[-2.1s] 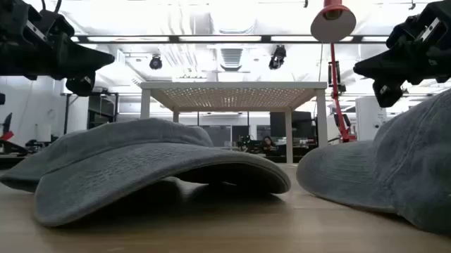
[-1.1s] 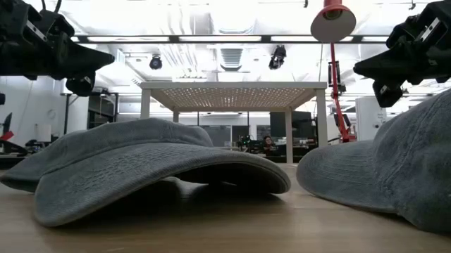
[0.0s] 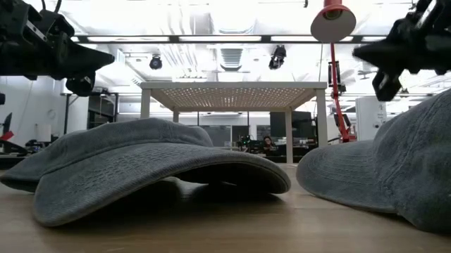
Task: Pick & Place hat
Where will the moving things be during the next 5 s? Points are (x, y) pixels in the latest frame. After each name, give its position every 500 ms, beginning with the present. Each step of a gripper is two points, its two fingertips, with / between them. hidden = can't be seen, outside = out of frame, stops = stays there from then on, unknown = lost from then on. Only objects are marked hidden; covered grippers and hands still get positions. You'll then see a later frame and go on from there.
robot's left gripper: (113, 57)/(113, 57) (119, 32)/(119, 32) (115, 19)/(115, 18) outside outside (133, 30)/(133, 30) (129, 50)/(129, 50) (123, 54)/(123, 54) (119, 67)/(119, 67) (139, 83)/(139, 83) (103, 91)/(103, 91)
robot's right gripper: (353, 50)/(353, 52) outside (388, 22)/(388, 25) (394, 38)/(393, 40) (391, 48)/(390, 50) (390, 49)/(389, 51) (389, 49)/(389, 51) (385, 52)/(385, 54) (384, 53)/(384, 55) stops

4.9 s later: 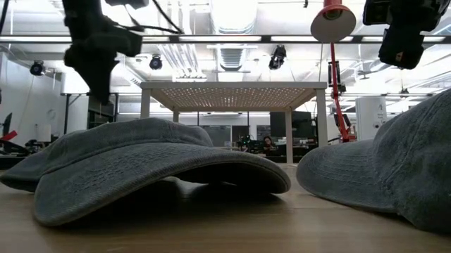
robot's left gripper: (109, 93)/(109, 93) (105, 88)/(105, 88) (111, 88)/(112, 88) (109, 98)/(115, 99) (107, 103)/(112, 105) (100, 109)/(105, 111) (93, 106)/(101, 106) (122, 95)/(132, 91) (139, 107)/(148, 104) (138, 112)/(150, 109) (134, 121)/(148, 119)
robot's right gripper: (382, 55)/(382, 57) (377, 57)/(377, 59) (377, 57)/(377, 59) (373, 60)/(373, 61) (357, 65)/(357, 66) (349, 66)/(348, 67) stops

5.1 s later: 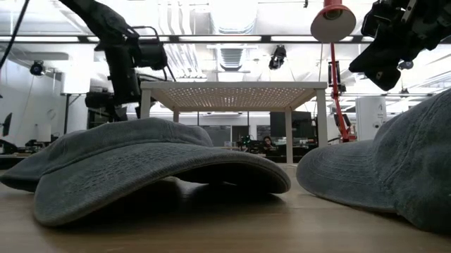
grey baseball cap: hidden (114, 132) (112, 115) (137, 78) (170, 50) (192, 35) (200, 33) (195, 33) (199, 35) (208, 44) (206, 51)
robot's left gripper: (132, 125)/(146, 123) (128, 128)/(132, 128) (124, 103)/(125, 103) (139, 50)/(139, 50) (170, 19)/(170, 19) outside outside outside outside (198, 3)/(198, 3) (191, 19)/(191, 19)

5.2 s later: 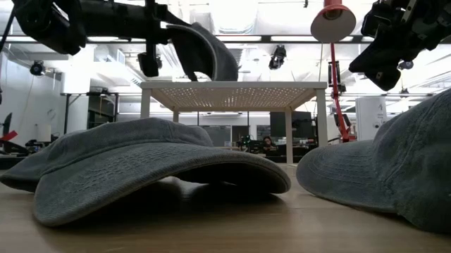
grey baseball cap: (206, 54) (207, 56) (210, 57) (211, 56) (209, 56) (206, 56) (203, 59) (199, 60) (200, 63) stops
robot's left gripper: (191, 15)/(191, 14) (192, 20)/(192, 20) (195, 26)/(195, 25) (194, 24)/(194, 22) (192, 24)/(193, 20) (184, 31)/(185, 28) (183, 39)/(185, 33) (177, 46)/(181, 34) (175, 52)/(179, 41) (174, 60)/(179, 50) (176, 56)/(180, 42)

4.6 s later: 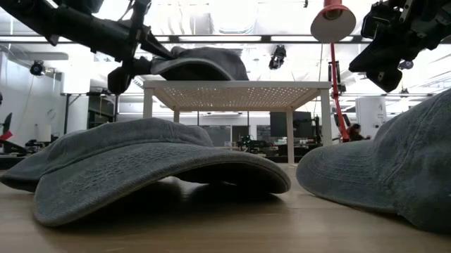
robot's left gripper: (175, 59)/(179, 48) (176, 57)/(180, 42) (174, 56)/(179, 37) (173, 60)/(178, 41) (171, 63)/(178, 47) (173, 66)/(180, 52) (173, 63)/(181, 49) (172, 64)/(181, 50) (171, 65)/(182, 48) (170, 62)/(182, 38) (164, 58)/(175, 32)

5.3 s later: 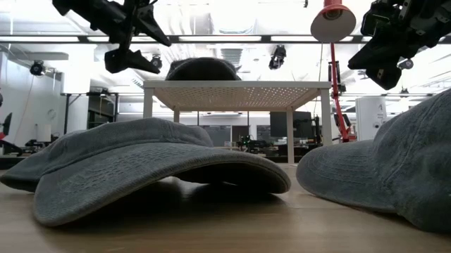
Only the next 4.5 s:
robot's left gripper: (161, 59)/(172, 33) (157, 47)/(166, 22) (150, 11)/outside outside (69, 35)/outside (38, 89)/(82, 52) (44, 122)/(91, 91) (40, 158)/(88, 129) (52, 150)/(94, 114) (49, 151)/(89, 122)

